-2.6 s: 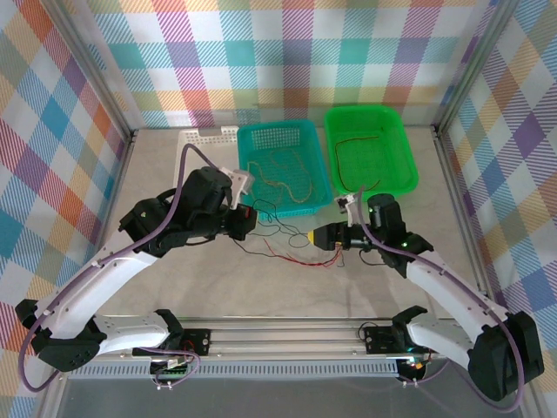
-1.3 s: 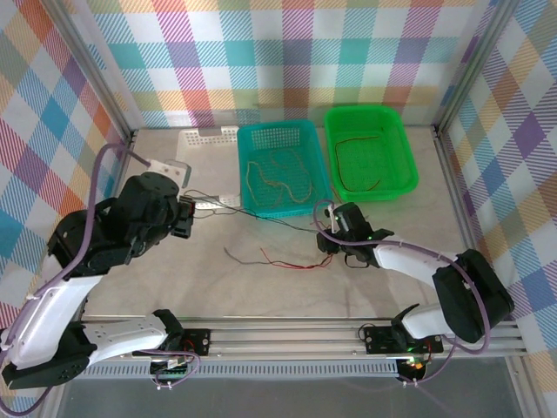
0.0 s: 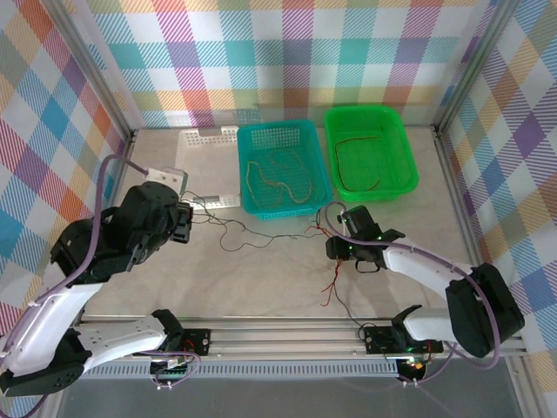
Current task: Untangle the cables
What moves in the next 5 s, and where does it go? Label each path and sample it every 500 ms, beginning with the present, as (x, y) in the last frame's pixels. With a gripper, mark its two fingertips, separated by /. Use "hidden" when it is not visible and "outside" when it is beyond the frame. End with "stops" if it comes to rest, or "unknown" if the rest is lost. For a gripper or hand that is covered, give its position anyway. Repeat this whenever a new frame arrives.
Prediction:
black cable: (238, 232) (220, 224) (213, 216) (219, 207) (237, 208) (256, 229) (260, 236) (264, 243) (267, 247) stops
black cable: (261, 229) (247, 217) (247, 207) (261, 197) (292, 197) (292, 219) (292, 225) (292, 231) stops
black cable: (337, 272) (345, 260) (366, 245) (379, 234) (393, 185) (369, 223) (358, 240) (347, 258) (343, 265) stops
red cable: (332, 257) (342, 247) (367, 232) (386, 218) (404, 181) (382, 210) (369, 220) (356, 231) (351, 236) stops
robot's left gripper: (182, 204)/(182, 204) (149, 209)/(149, 209) (122, 207)/(122, 207) (130, 206)/(130, 206) (165, 215)/(165, 215) (196, 217)/(196, 217) (231, 224)/(231, 224) (255, 229)/(255, 229) stops
robot's right gripper: (330, 248)/(344, 247) (348, 238)/(349, 238) (390, 215)/(391, 215) (410, 201)/(411, 201) (428, 174)/(429, 175) (399, 208)/(400, 209) (343, 202)/(359, 205) (271, 236)/(283, 225) (268, 232)/(278, 222) (268, 234)/(278, 222) (262, 242)/(270, 232)

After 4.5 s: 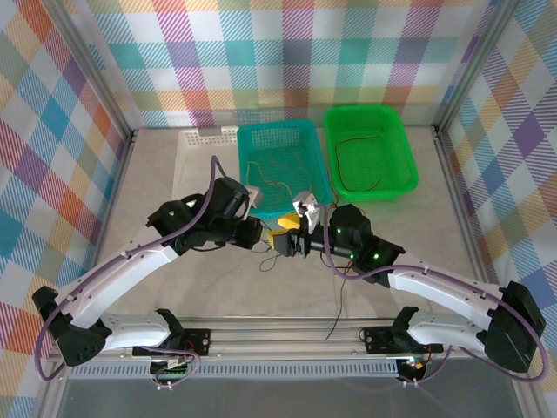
black cable: (269, 250) (269, 251) (278, 265) (287, 258) (291, 259) (298, 259) (298, 258) (298, 258) (298, 255) (296, 247) (292, 238)
black cable: (292, 235) (292, 234) (292, 236) (290, 232) (289, 232) (289, 230) (286, 229) (285, 229) (280, 224) (268, 214) (254, 206)
robot's left gripper: (256, 231)/(258, 232) (255, 232)/(256, 232) (243, 234)/(255, 238) (257, 252)/(273, 256) (272, 243)/(288, 249) (271, 232)/(287, 239) (270, 234)/(278, 238) (265, 232)/(271, 235) (252, 221)/(252, 221) (216, 189)/(216, 189) (193, 181)/(193, 181)
robot's right gripper: (268, 234)/(278, 222) (262, 242)/(269, 233) (275, 227)/(276, 227) (271, 222)/(272, 221) (268, 225)/(268, 225) (264, 220)/(264, 220) (263, 219)/(263, 219) (263, 221)/(263, 221) (276, 224)/(277, 224) (290, 232)/(308, 231) (298, 243)/(315, 242)

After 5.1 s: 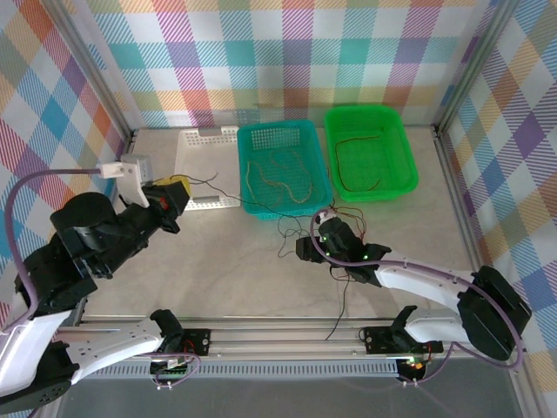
black cable: (292, 236) (293, 234) (290, 240) (309, 242) (345, 240) (366, 232) (326, 202) (286, 171) (252, 149) (242, 164) (231, 179)
black cable: (251, 204) (233, 200) (223, 205) (210, 209) (197, 212) (190, 219) (210, 236) (229, 253) (246, 269) (252, 277) (258, 285)
black cable: (347, 266) (327, 275) (305, 283) (297, 287) (292, 291) stops
red cable: (352, 237) (334, 251) (318, 262) (311, 268) (306, 275) (302, 280) stops
robot's left gripper: (188, 178)/(188, 178) (159, 171)/(159, 171) (141, 171)/(141, 171) (138, 175)/(138, 175) (97, 176)/(97, 176) (120, 184)/(120, 184) (198, 207)/(198, 207) (221, 230)/(221, 230) (227, 231)/(227, 231) (226, 225)/(240, 232) (217, 200)/(246, 210)
robot's right gripper: (299, 244)/(314, 243) (305, 245)/(310, 245) (302, 239)/(321, 237) (297, 246)/(299, 246) (373, 238)/(373, 238) (415, 199)/(416, 200) (380, 148)/(381, 148) (286, 110)/(286, 110) (238, 108)/(239, 108) (232, 104)/(232, 104) (220, 138)/(220, 138)

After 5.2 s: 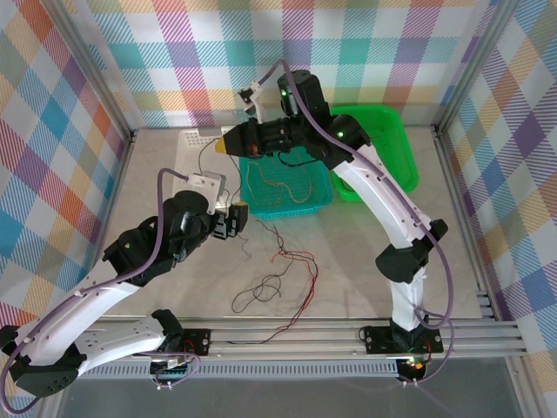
black cable: (227, 185) (225, 183) (233, 193) (234, 193) (243, 195) (238, 193) (234, 192) (233, 201) (234, 199) stops
robot's left gripper: (210, 195)/(241, 204) (225, 192)/(236, 196) (232, 195)/(232, 195) (231, 200)/(231, 200) (205, 191)/(205, 191) (236, 203)/(255, 216) (254, 208)/(269, 217) (254, 210)/(254, 210) (239, 209)/(239, 209) (243, 210)/(269, 227) (245, 205)/(269, 220)
robot's right gripper: (219, 148)/(219, 148) (214, 163)/(214, 163) (222, 165)/(222, 165) (227, 164)/(228, 164) (242, 168)/(242, 169) (236, 171)/(236, 171) (227, 171)/(227, 171) (225, 172)/(225, 172) (231, 175)/(231, 175) (227, 178)/(227, 178) (222, 172)/(222, 172)

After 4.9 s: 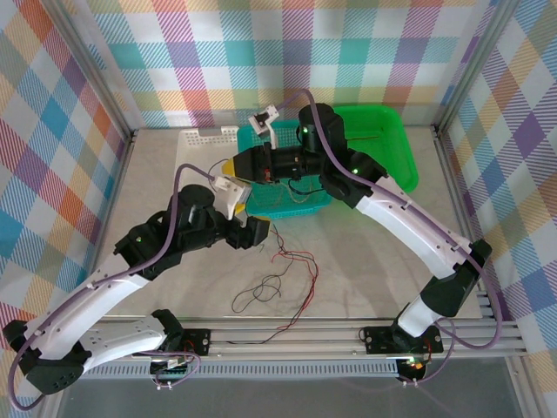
black cable: (235, 196) (215, 201) (224, 219) (220, 194) (243, 205) (224, 247) (223, 222) (221, 196) (220, 171) (221, 168) (222, 165)
robot's left gripper: (245, 205)/(268, 220) (231, 197)/(261, 212) (235, 201)/(248, 208) (247, 219)/(247, 219) (258, 245)/(258, 246) (236, 203)/(237, 204) (208, 128)/(208, 129) (199, 102)/(200, 102) (201, 142)/(221, 137) (189, 134)/(219, 120) (192, 187)/(221, 173)
robot's right gripper: (223, 171)/(223, 172) (213, 186)/(213, 187) (216, 186)/(216, 186) (236, 179)/(237, 179) (245, 174)/(249, 175) (275, 169)/(294, 173) (308, 195)/(332, 192) (321, 219)/(344, 212) (312, 245)/(338, 244) (302, 258)/(324, 258) (301, 254)/(308, 253)

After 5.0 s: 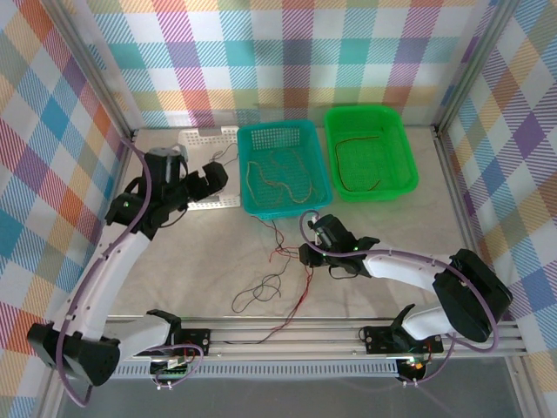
black cable: (260, 288) (280, 272) (300, 255) (305, 256) (309, 257) (313, 258) (309, 255) (300, 249) (295, 247) (301, 245) (305, 244)
black cable: (287, 293) (283, 279) (278, 264) (276, 262) (273, 259) (271, 257) (249, 257) (226, 259) (237, 267) (245, 262) (251, 258)
red cable: (298, 277) (292, 269) (285, 260) (283, 258) (280, 256) (277, 254) (249, 242) (224, 231) (244, 238) (259, 236) (271, 235)
robot's left gripper: (192, 188)/(221, 174) (226, 227)/(255, 221) (267, 239)/(294, 244) (287, 251)/(306, 259) (284, 250)/(299, 257) (284, 249)/(291, 252) (265, 237)/(265, 237) (234, 229)/(234, 229) (258, 238)/(258, 238) (270, 244)/(270, 244) (268, 242)/(275, 243)
robot's right gripper: (301, 254)/(308, 253) (301, 242)/(302, 242) (305, 229)/(305, 228) (307, 230)/(307, 230) (308, 231)/(309, 231) (309, 233)/(310, 233) (324, 235)/(324, 235) (338, 232)/(338, 232) (289, 233)/(301, 227) (278, 221)/(285, 217) (300, 212)/(301, 212)

